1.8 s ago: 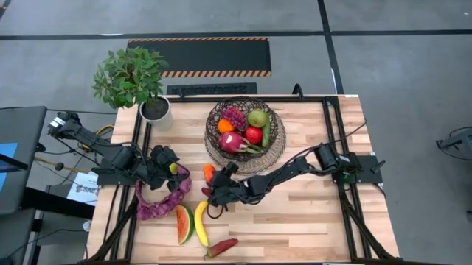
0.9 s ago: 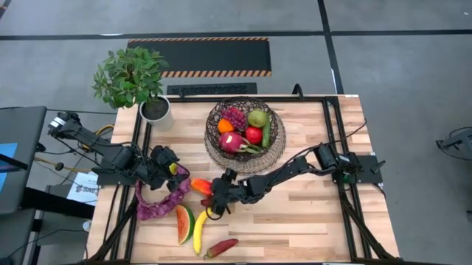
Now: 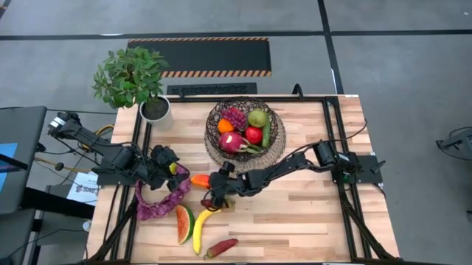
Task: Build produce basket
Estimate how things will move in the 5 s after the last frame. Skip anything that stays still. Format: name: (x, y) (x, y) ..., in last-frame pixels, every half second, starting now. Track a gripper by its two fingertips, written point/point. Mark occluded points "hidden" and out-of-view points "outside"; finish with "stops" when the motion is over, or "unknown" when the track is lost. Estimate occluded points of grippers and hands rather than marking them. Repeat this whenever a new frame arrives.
red-orange mango: (202, 181) (204, 183) (210, 210) (215, 239) (227, 259) hidden (223, 183) (228, 119) (237, 93) (240, 102) (240, 105)
robot's right gripper: (208, 188)/(212, 177) (210, 190)/(213, 179) (215, 218)/(215, 202) (219, 245)/(213, 225) outside outside (222, 162)/(230, 149) (234, 120)/(240, 110) (241, 102)/(245, 92) (243, 108)/(247, 99) (244, 111)/(248, 102)

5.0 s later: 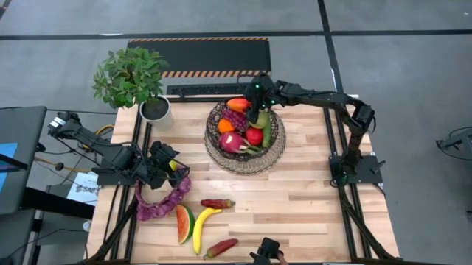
watermelon slice: (184, 224) (184, 224) (184, 224) (184, 224) (184, 224) (184, 224) (188, 222) (202, 216) (222, 207) (229, 204) (229, 203)
yellow banana: (201, 228) (201, 228) (201, 228) (201, 228) (201, 228) (201, 228) (205, 229) (213, 230) (222, 232) (226, 233) (226, 233)
dark red corn cob: (218, 204) (218, 204) (218, 204) (218, 204) (218, 204) hidden hidden hidden (236, 183) stops
robot's left gripper: (179, 153)/(189, 167) (179, 153)/(189, 167) (180, 156)/(188, 170) (180, 156)/(188, 170) (179, 156)/(188, 171) (179, 156)/(188, 171) (179, 157)/(188, 171) (179, 158)/(188, 172) (179, 158)/(188, 172) (164, 148)/(175, 162) (156, 153)/(169, 165)
robot's right gripper: (244, 111)/(248, 102) (243, 111)/(249, 98) (241, 127)/(245, 113) (225, 203)/(221, 183) (207, 225)/(201, 206) (189, 235)/(180, 218) (191, 231)/(185, 215) (214, 228)/(210, 210) (232, 220)/(230, 202) (239, 223)/(238, 202) (242, 221)/(241, 201)

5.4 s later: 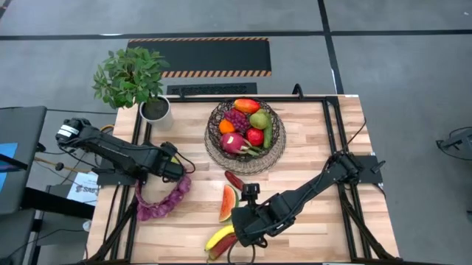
yellow-green pear: (170, 163) (170, 163) (171, 163) (171, 163) (180, 163) (190, 163) (205, 183) (208, 196) (205, 201) stops
robot's left gripper: (157, 154)/(171, 166) (158, 156)/(172, 167) (158, 161)/(171, 172) (160, 161)/(172, 171) (166, 162)/(175, 171) (182, 159)/(191, 169) (208, 168)/(210, 185) (205, 187)/(199, 208) stops
robot's right gripper: (242, 221)/(241, 201) (242, 221)/(241, 201) (243, 222)/(241, 202) (241, 223)/(240, 203) (242, 225)/(241, 204) (235, 216)/(236, 194) (236, 210)/(240, 188) (221, 209)/(225, 187) (217, 210)/(219, 191) (215, 208)/(218, 189) (214, 203)/(215, 183)

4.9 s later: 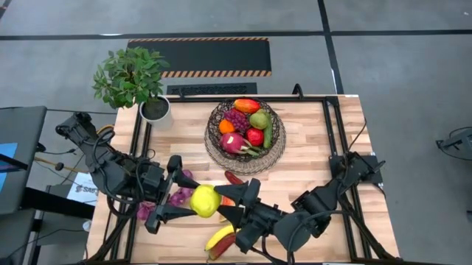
yellow-green pear: (205, 201) (204, 199) (204, 196) (206, 192) (208, 189) (224, 153) (229, 127) (223, 115) (222, 114) (223, 118) (220, 124)
robot's left gripper: (204, 189)/(198, 210) (204, 188)/(198, 209) (204, 185)/(199, 206) (204, 179)/(201, 202) (204, 176)/(202, 201) (200, 185)/(197, 210) (195, 188)/(192, 212) (188, 194)/(185, 218) (180, 191)/(179, 215) stops
robot's right gripper: (215, 204)/(216, 186) (209, 203)/(210, 183) (206, 198)/(207, 179) (207, 197)/(208, 180) (211, 196)/(214, 177) (222, 170)/(235, 143) (224, 141)/(235, 119) (220, 119)/(229, 100) (219, 117)/(227, 102) (219, 125)/(226, 110) (224, 129)/(231, 113)

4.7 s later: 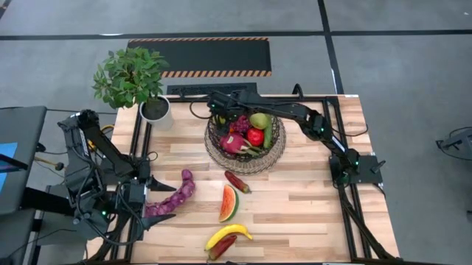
watermelon slice: (229, 203) (229, 203) (229, 203) (229, 203) (229, 203) (229, 203) (230, 202) (231, 199) (232, 205) (208, 203) (146, 248)
robot's left gripper: (177, 190)/(176, 214) (177, 190)/(176, 213) (177, 188)/(178, 211) (186, 193)/(187, 213) (208, 189)/(213, 206) (229, 193)/(236, 208) (231, 194)/(238, 206) (230, 199)/(232, 203) (230, 205)/(232, 209) (205, 202)/(205, 207) (139, 240)/(133, 247)
robot's right gripper: (221, 127)/(228, 112) (227, 129)/(234, 113) (242, 137)/(250, 117) (257, 191)/(263, 167) (255, 223)/(262, 200) (259, 231)/(268, 208) (260, 234)/(270, 211) (261, 235)/(270, 212) (259, 233)/(269, 210) (260, 232)/(270, 208) (247, 234)/(258, 208)

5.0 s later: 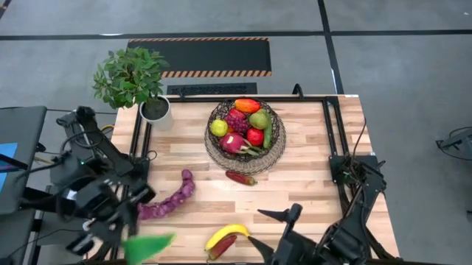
watermelon slice: (146, 248) (130, 264) (133, 264) hidden (182, 262) (177, 263) (199, 254) (209, 246) (214, 241) stops
robot's left gripper: (139, 240)/(133, 247) (115, 262)/outside outside outside (171, 264)/outside outside (183, 254)/(178, 259) (198, 239)/(194, 244) (200, 236)/(197, 241) (201, 236)/(197, 241) (203, 231)/(200, 236)
robot's right gripper: (247, 234)/(258, 208) (221, 242)/(226, 212) (199, 260)/(192, 224) (198, 263)/(185, 227) outside/(188, 238) outside/(196, 258) (217, 255)/(214, 235) (215, 246)/(214, 223) (213, 244)/(212, 219) (213, 239)/(212, 220) (214, 235)/(213, 227)

